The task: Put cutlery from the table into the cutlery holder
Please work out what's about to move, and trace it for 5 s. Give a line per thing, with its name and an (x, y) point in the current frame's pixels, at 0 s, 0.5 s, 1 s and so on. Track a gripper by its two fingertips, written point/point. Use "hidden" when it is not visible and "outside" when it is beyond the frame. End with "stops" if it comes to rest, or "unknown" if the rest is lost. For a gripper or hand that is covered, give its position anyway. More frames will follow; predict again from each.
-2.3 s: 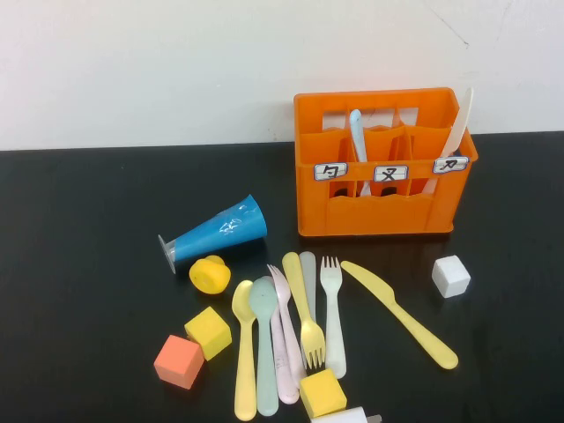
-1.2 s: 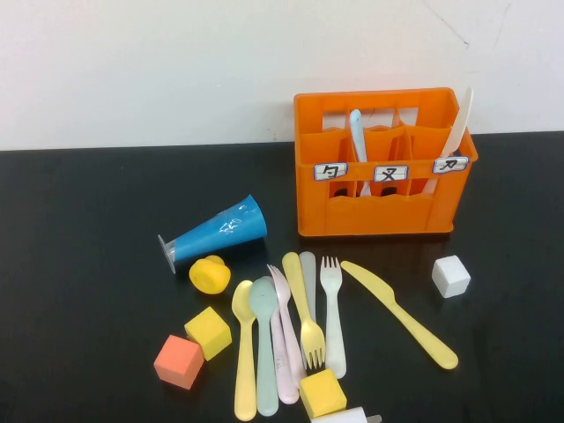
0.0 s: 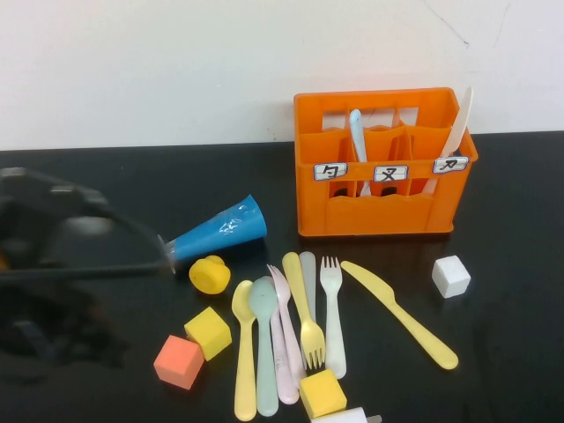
yellow spoon: (245, 349) (245, 349) (245, 349) (245, 349) (243, 350) (229, 349) (256, 246) (295, 118) (328, 69) (333, 152) (333, 153)
mint green spoon: (265, 345) (265, 345) (265, 345) (265, 345) (265, 345) (266, 343) (257, 342) (248, 341) stops
yellow cube: (208, 333) (208, 333) (206, 331) (202, 325) stops
robot's left gripper: (121, 334)/(121, 334) (259, 343)/(259, 343) (250, 334)/(274, 340) (241, 335)/(272, 340) (245, 342)/(267, 345) (248, 342)/(257, 343) (240, 265)/(249, 266) (299, 108)/(308, 112) (337, 65)/(346, 68) (328, 99)/(355, 105) (291, 168)/(295, 170)

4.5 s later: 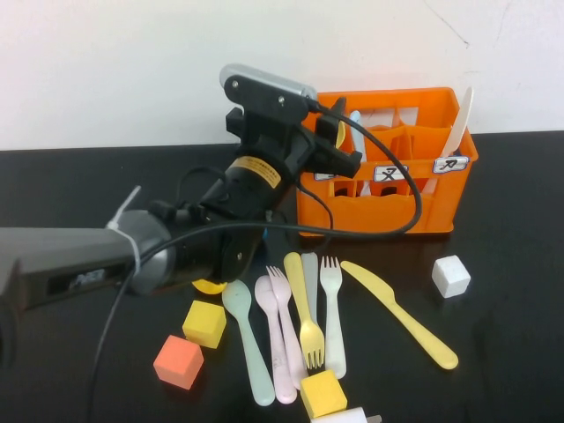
mint green spoon: (248, 341) (248, 341) (248, 341) (248, 341) (247, 342) (246, 345) (245, 349) (245, 352) (250, 354) (253, 357) (241, 359)
pink fork: (287, 327) (287, 327) (287, 327) (287, 327) (287, 327) (287, 327) (287, 327) (287, 327) (288, 327) (295, 323) (304, 317)
yellow fork: (304, 311) (304, 311) (304, 311) (304, 311) (304, 311) (304, 311) (304, 311) (304, 311) (304, 311) (312, 310) (324, 308)
grey fork: (312, 308) (312, 308) (312, 308) (312, 308) (312, 308) (312, 308) (312, 308) (312, 308) (312, 308) (319, 308) (329, 307)
white fork: (333, 317) (333, 317) (333, 317) (333, 317) (333, 317) (333, 317) (333, 317) (333, 317) (333, 317) (340, 317) (350, 317)
robot's left gripper: (328, 99)/(355, 105) (291, 168)/(295, 170) (255, 314)/(282, 320) (250, 344)/(287, 340) (251, 355)/(279, 351) (255, 360)/(265, 360) (244, 352)/(245, 352) (238, 343)/(253, 343) (250, 361)/(285, 358) (265, 362)/(274, 362) (244, 356)/(250, 356)

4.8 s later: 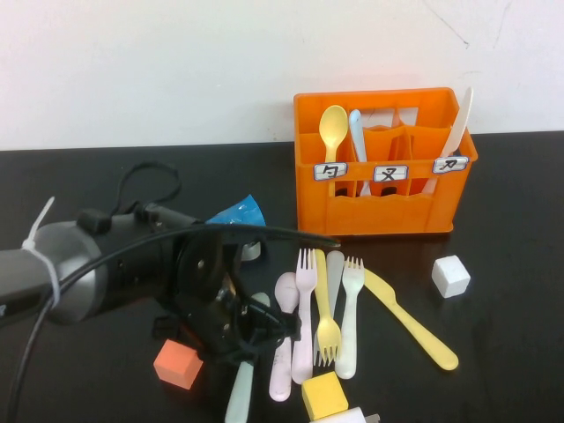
mint green spoon: (247, 360) (232, 358) (217, 355) (206, 353) (210, 351) (230, 323) (262, 238) (294, 153) (319, 91) (320, 119) (321, 148)
orange cube: (179, 361) (175, 359) (171, 358) (166, 357) (161, 362) stops
robot's left gripper: (255, 364)/(264, 364) (237, 319)/(237, 319) (218, 341)/(251, 350) (219, 343)/(245, 351) (222, 358)/(230, 361) (246, 320)/(255, 323) (287, 216)/(296, 219) (317, 85)/(327, 87) (325, 111)/(341, 114) (307, 99)/(315, 101) (215, 207)/(215, 207)

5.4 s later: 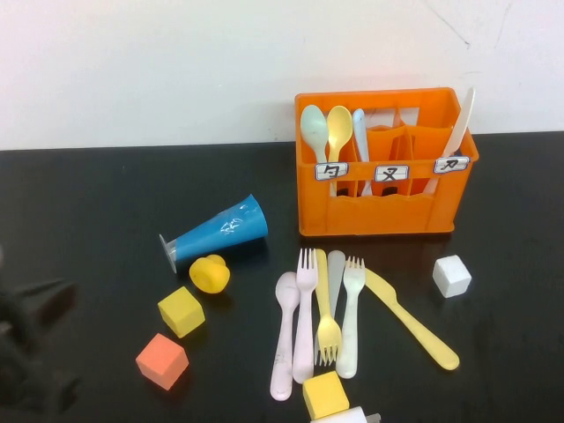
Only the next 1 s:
robot's left gripper: (76, 288)/(76, 289) outside outside

